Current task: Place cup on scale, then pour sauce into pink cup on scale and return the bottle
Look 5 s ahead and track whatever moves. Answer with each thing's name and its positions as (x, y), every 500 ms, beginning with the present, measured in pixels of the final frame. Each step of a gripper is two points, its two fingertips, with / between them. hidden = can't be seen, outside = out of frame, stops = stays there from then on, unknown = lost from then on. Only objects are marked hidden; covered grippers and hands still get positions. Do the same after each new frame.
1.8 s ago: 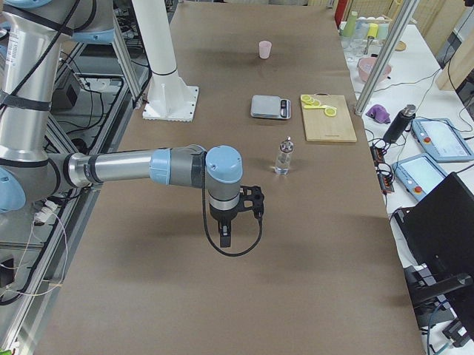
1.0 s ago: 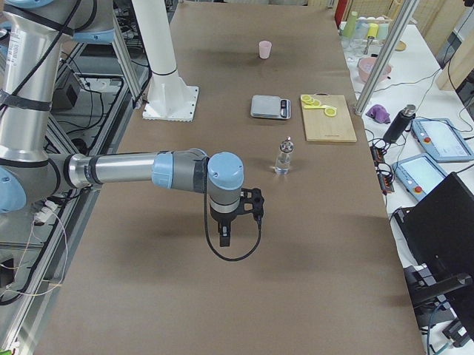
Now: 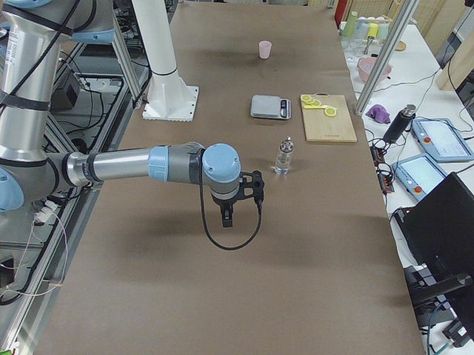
pink plastic cup: (265, 50) (265, 50) (265, 50) (265, 50) (265, 50) (267, 51) (273, 59) (274, 70) (272, 81) (270, 93) (269, 96)
robot's left gripper: outside/(264, 4) (267, 13)/(267, 16) (266, 27)/(268, 33) (263, 38)/(265, 44) (263, 42)/(264, 48) (264, 48)/(264, 49) (272, 56)/(272, 57) (270, 72)/(270, 72) (267, 91)/(267, 91) stops
robot's right gripper: (226, 195)/(228, 221) (228, 184)/(231, 210) (231, 178)/(236, 203) (232, 180)/(237, 204) (232, 181)/(236, 206) (232, 181)/(236, 206) (233, 181)/(239, 205) (235, 177)/(243, 200) (235, 174)/(244, 196) stops

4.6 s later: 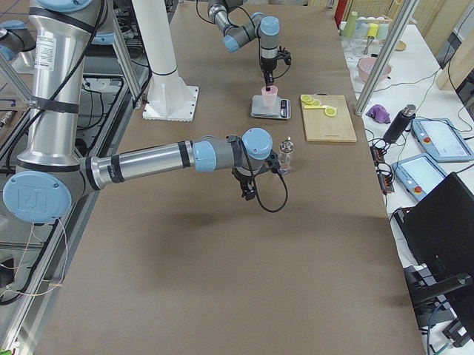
robot's left gripper: (268, 93)/(268, 93) (267, 94)/(267, 94) (266, 94)/(267, 95) (268, 74)/(270, 81) (268, 57)/(271, 64) (268, 48)/(270, 55) (269, 45)/(272, 51) (272, 40)/(275, 47) (275, 36)/(276, 44) stops
robot's right gripper: (235, 174)/(244, 195) (235, 174)/(244, 196) (234, 174)/(244, 196) (237, 175)/(248, 196) (250, 183)/(265, 199) (255, 174)/(271, 189) (266, 157)/(283, 169) (269, 161)/(286, 172) (266, 159)/(283, 169) (268, 154)/(286, 164) (273, 153)/(290, 164)

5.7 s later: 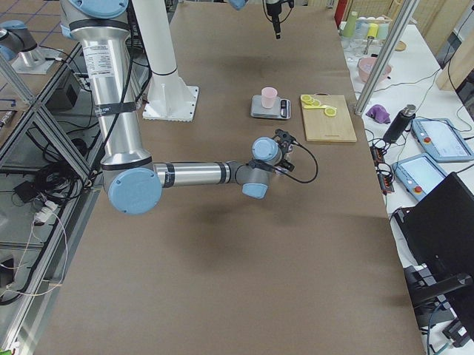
clear glass sauce bottle: (284, 158) (284, 158) (284, 158) (284, 158) (284, 158) (284, 158) (283, 157) (283, 155) (281, 150) (280, 145) (272, 125)
robot's right gripper: (271, 156)/(288, 167) (273, 158)/(289, 169) (273, 157)/(289, 168) (274, 154)/(289, 165) (275, 152)/(290, 163) (278, 153)/(292, 164) (279, 152)/(292, 163) (281, 153)/(291, 161) (281, 151)/(291, 159) (280, 144)/(289, 152) (274, 123)/(282, 130)

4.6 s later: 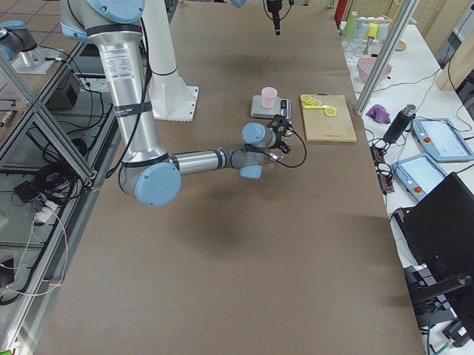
clear glass sauce bottle: (279, 143) (270, 120) (265, 108) (264, 106) (265, 105) (266, 105) (268, 105) (269, 106) (271, 105) stops
robot's right gripper: (279, 139)/(288, 147) (271, 118)/(279, 124) (263, 110)/(271, 113) (262, 110)/(269, 111) (263, 108)/(271, 109) (266, 111)/(274, 110) (267, 114)/(276, 110) (269, 112)/(278, 107) (269, 111)/(280, 105) stops

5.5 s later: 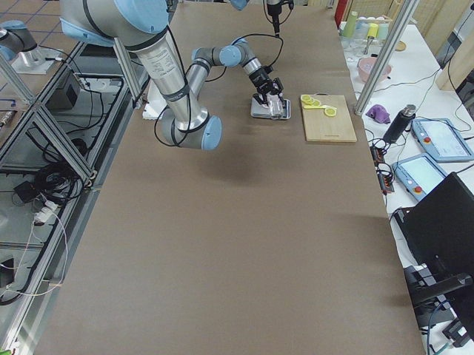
clear glass sauce bottle: (275, 104) (274, 108) (274, 112) (274, 122) (277, 140) (279, 157) (279, 170) (276, 179) (274, 183) (273, 186) (272, 188)
robot's right gripper: (273, 110)/(283, 103) (270, 111)/(280, 107) (270, 115)/(280, 115) (274, 121)/(284, 124) (279, 136)/(289, 143) (280, 153)/(290, 162) (278, 165)/(287, 176) (275, 174)/(284, 185) (272, 179)/(282, 190) stops

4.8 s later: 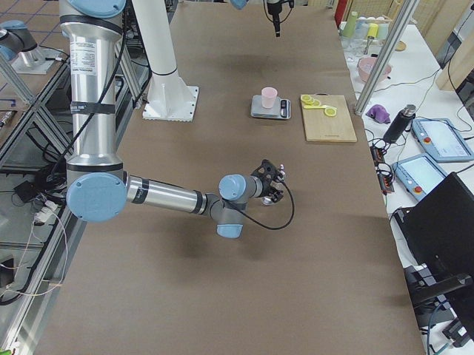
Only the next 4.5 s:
robot's left gripper: (277, 31)/(278, 39) (277, 31)/(278, 40) (277, 31)/(278, 40) (277, 31)/(278, 39) (276, 31)/(277, 39) (276, 30)/(277, 39) (276, 30)/(277, 39) (276, 31)/(277, 40) (276, 31)/(277, 40) (283, 22)/(282, 30)
robot's right gripper: (272, 182)/(281, 192) (270, 183)/(283, 196) (266, 185)/(280, 200) (250, 193)/(265, 208) (241, 198)/(256, 214) (249, 209)/(263, 228) (252, 226)/(263, 247) (263, 232)/(271, 255) (280, 228)/(283, 253) (289, 219)/(288, 245)

